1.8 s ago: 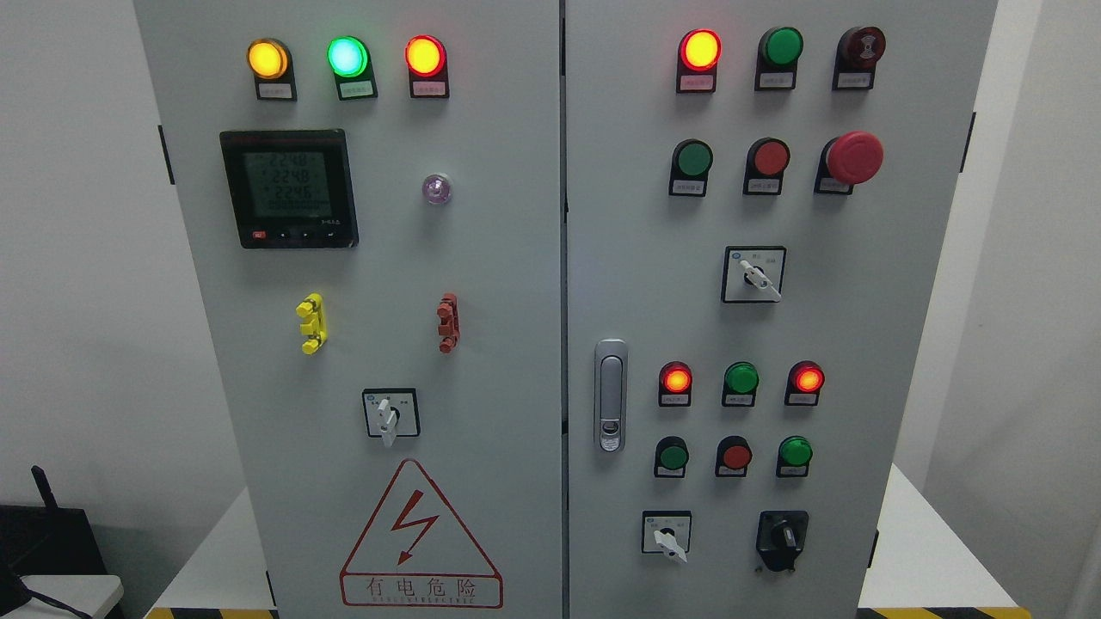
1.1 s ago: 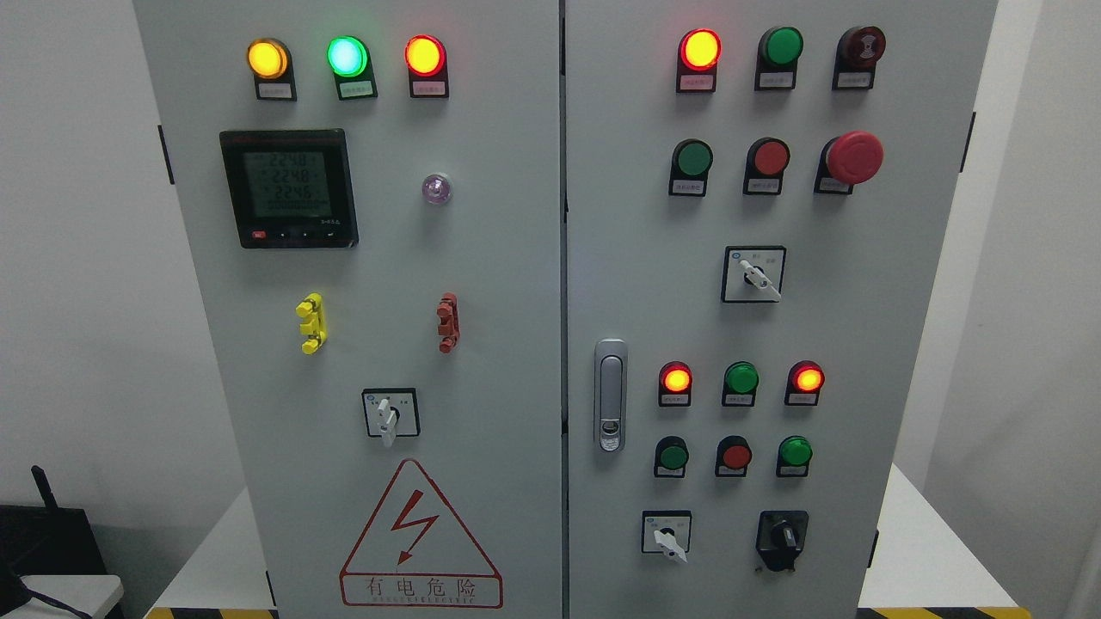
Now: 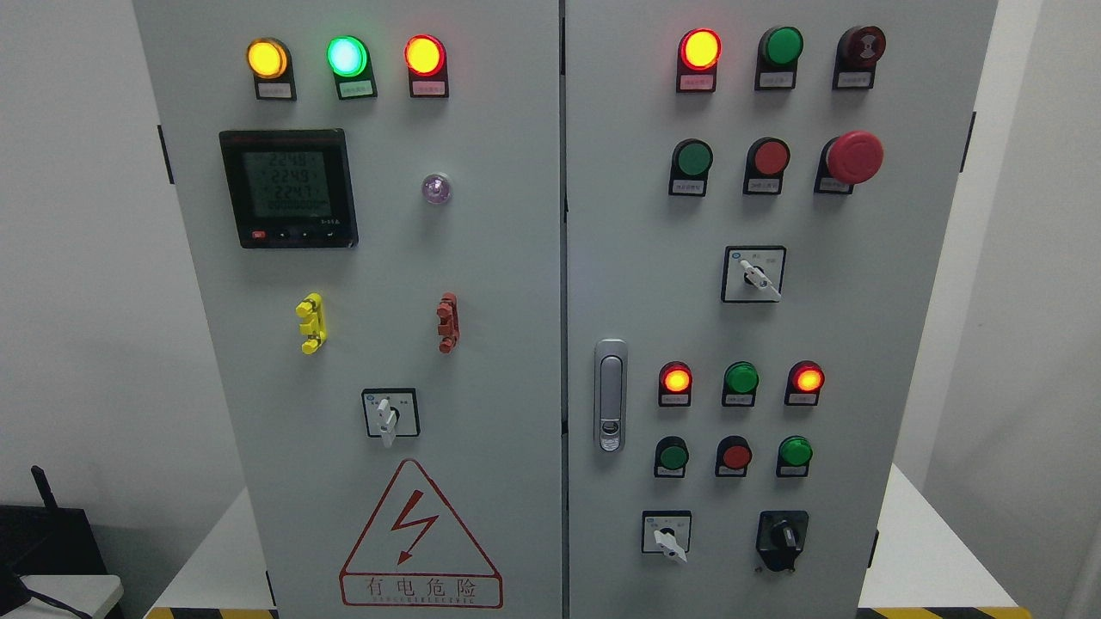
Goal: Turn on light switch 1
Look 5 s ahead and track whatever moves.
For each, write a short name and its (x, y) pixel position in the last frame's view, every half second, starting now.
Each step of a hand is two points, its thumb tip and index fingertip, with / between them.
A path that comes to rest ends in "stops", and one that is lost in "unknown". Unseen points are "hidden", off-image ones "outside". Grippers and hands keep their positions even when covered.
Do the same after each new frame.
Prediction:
grey robot hand: outside outside outside outside outside outside outside outside (317, 617)/(308, 614) (343, 614)/(334, 604) (366, 596)/(357, 595)

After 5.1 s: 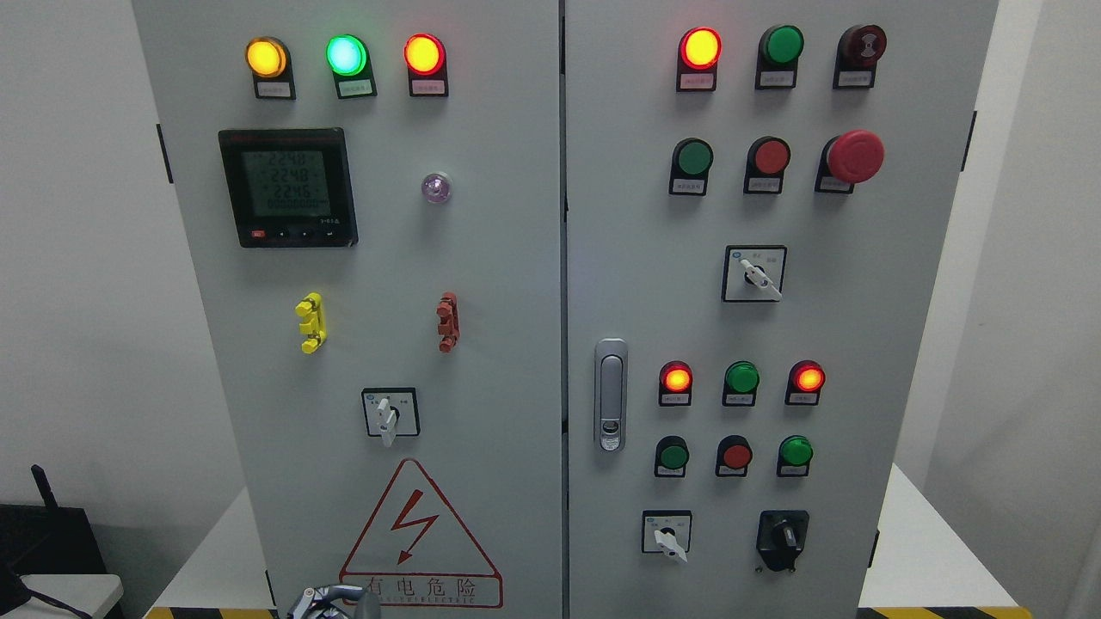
grey robot hand: (370, 592)/(361, 593) (373, 557)/(361, 557) (390, 517)/(368, 517) (397, 492)/(375, 495) (395, 474)/(376, 481) (393, 456)/(377, 467) (398, 448)/(378, 459) (396, 442)/(377, 452) (395, 433)/(377, 443) (394, 425)/(377, 435) (394, 418)/(378, 429)

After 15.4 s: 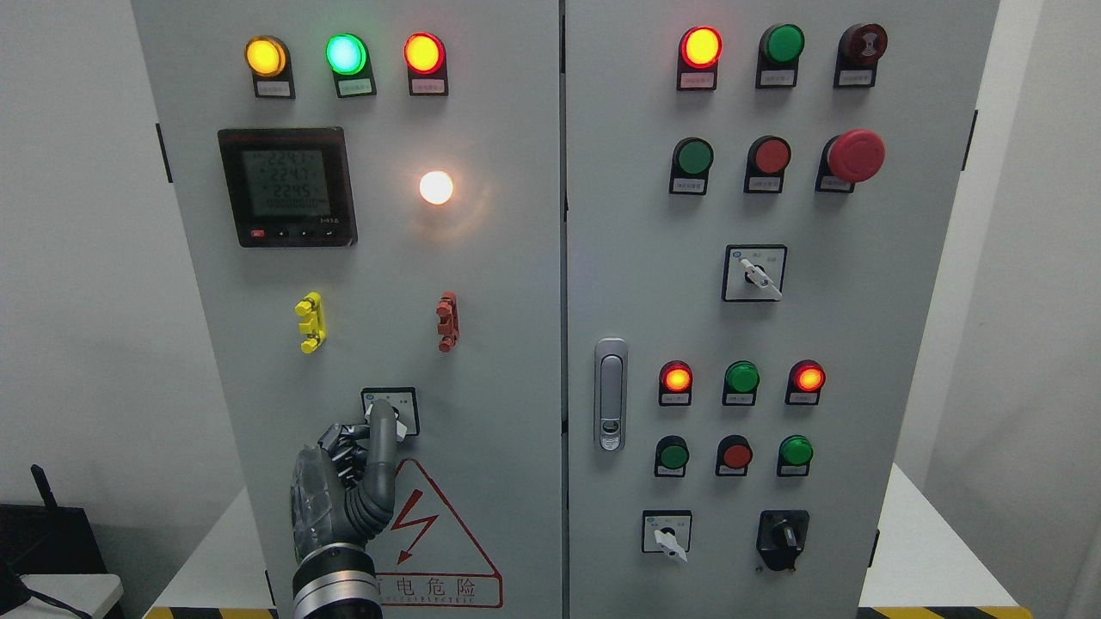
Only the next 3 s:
grey robot hand: (382, 402)/(373, 428) (381, 402)/(372, 430) (380, 410)/(370, 440) (376, 448)/(362, 473) outside outside outside

